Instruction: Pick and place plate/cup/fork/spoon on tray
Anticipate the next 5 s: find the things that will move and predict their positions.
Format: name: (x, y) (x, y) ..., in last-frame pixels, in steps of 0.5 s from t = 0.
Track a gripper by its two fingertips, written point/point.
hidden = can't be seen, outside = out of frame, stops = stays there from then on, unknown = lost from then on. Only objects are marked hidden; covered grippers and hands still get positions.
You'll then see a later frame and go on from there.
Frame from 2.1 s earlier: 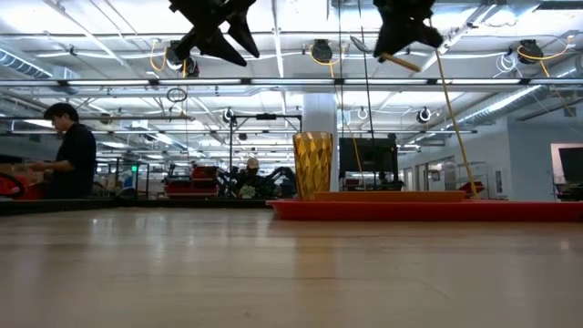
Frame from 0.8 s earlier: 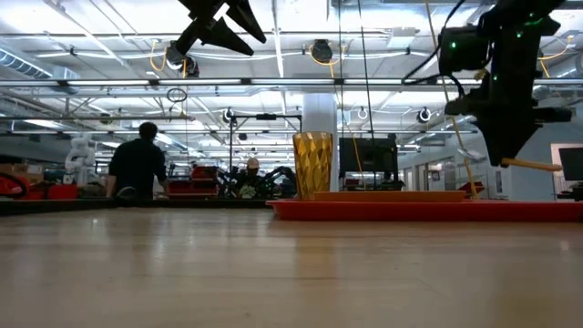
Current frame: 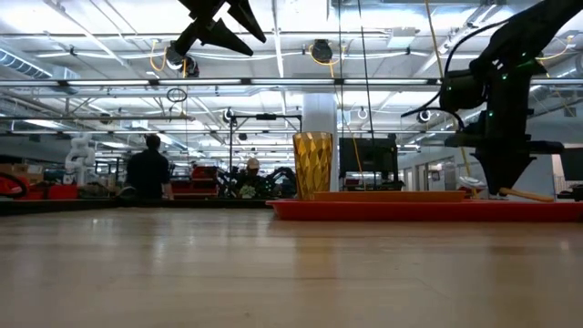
metal spoon with wooden handle: (507, 190) (499, 198) (496, 203) (496, 203) (496, 203) (496, 203) (497, 204) (499, 206) (500, 208) stops
robot's right gripper: (495, 194)/(500, 194) (491, 202)/(496, 202) (489, 206)/(494, 206) (490, 206)/(495, 206) (490, 206)/(495, 206) (490, 206)/(495, 206) (490, 206)/(498, 206) (484, 204)/(500, 204) (496, 206)/(512, 205) (509, 215)/(526, 213) (513, 213)/(530, 212)

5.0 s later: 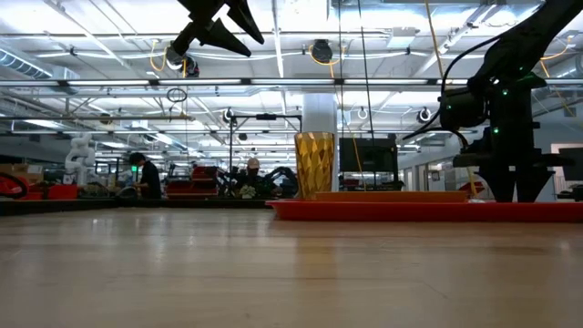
robot's right gripper: (513, 213)/(530, 212) (513, 213)/(529, 212) (513, 213)/(529, 212) (512, 213)/(528, 211) (505, 212)/(521, 211) (495, 210)/(510, 209) (492, 209)/(505, 207) (495, 209)/(502, 208) (499, 210)/(504, 209) (503, 210)/(508, 210) (503, 210)/(509, 210)

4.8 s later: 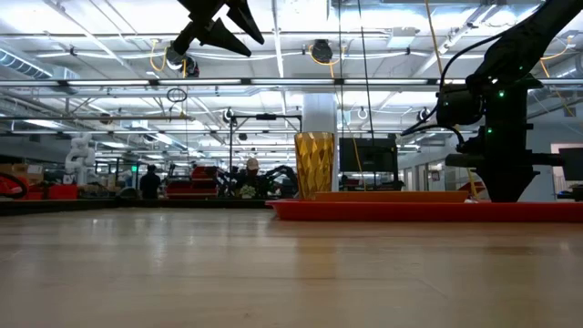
robot's left gripper: (253, 54)/(264, 43) (253, 54)/(264, 43) (253, 54)/(264, 43) (253, 54)/(264, 43) (253, 54)/(264, 43) (253, 53)/(263, 45) (253, 53)/(263, 45) (253, 42)/(263, 32) (219, 15)/(225, 4) (200, 35)/(206, 25) (201, 41)/(206, 33)
robot's right gripper: (503, 210)/(509, 210) (503, 210)/(509, 210) (502, 210)/(509, 210) (502, 210)/(513, 210) (484, 196)/(505, 198) (429, 133)/(441, 145) (410, 51)/(410, 54) (408, 18)/(408, 18) outside outside (448, 21)/(448, 21)

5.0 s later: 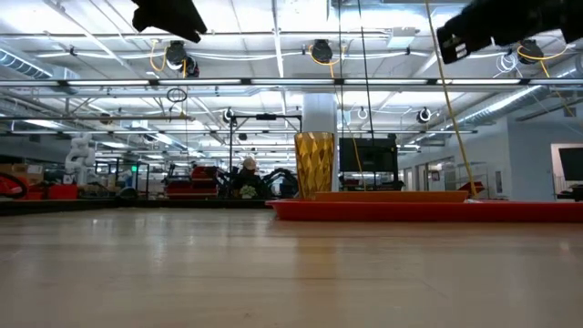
robot's left gripper: (201, 41)/(206, 33) (199, 48)/(206, 40) (199, 48)/(207, 39) (201, 46)/(209, 37) (205, 42)/(213, 32) (205, 42)/(213, 33) (202, 55)/(206, 49) (196, 66)/(196, 66) (156, 113)/(156, 113) (139, 119)/(139, 119) (131, 110)/(131, 110)
robot's right gripper: (448, 21)/(448, 21) (454, 55)/(454, 55) (465, 38)/(465, 38) (456, 72)/(456, 72) (462, 59)/(462, 59) (459, 67)/(459, 67) (459, 89)/(459, 89) (457, 71)/(457, 71) stops

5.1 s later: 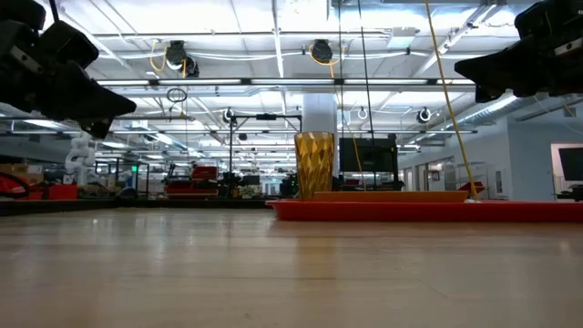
robot's left gripper: (131, 107)/(131, 107) (133, 88)/(133, 88) (141, 96)/(141, 96) (141, 97)/(141, 96) (137, 77)/(137, 77) (138, 78)/(138, 78) (139, 73)/(138, 73) stops

